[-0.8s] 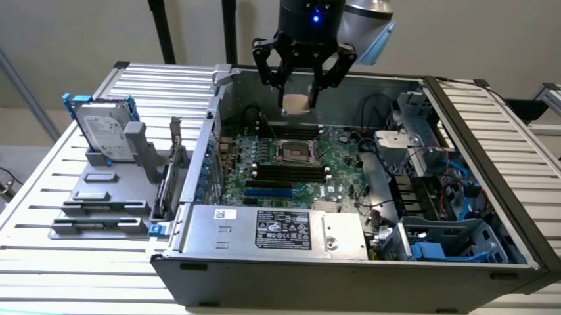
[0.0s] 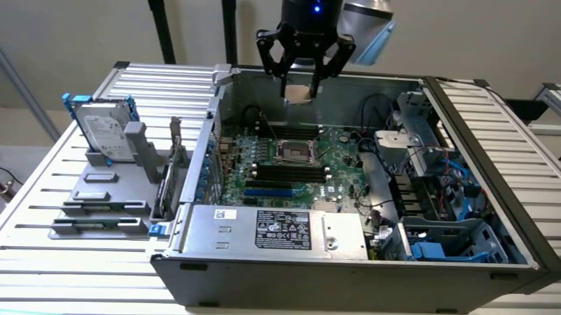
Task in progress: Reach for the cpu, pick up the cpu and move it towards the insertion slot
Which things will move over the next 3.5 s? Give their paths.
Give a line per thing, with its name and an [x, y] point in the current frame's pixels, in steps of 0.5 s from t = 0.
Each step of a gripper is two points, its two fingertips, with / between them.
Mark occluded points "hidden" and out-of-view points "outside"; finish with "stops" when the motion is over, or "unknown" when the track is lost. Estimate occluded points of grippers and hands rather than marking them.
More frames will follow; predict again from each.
square cpu chip: [298, 94] [299, 89] [299, 86] [299, 84] [302, 85] [303, 84] stops
gripper: [310, 94]/[284, 93] [311, 89]/[285, 89] [312, 87]/[286, 86] [311, 85]/[286, 84] [314, 86]/[288, 84] stops

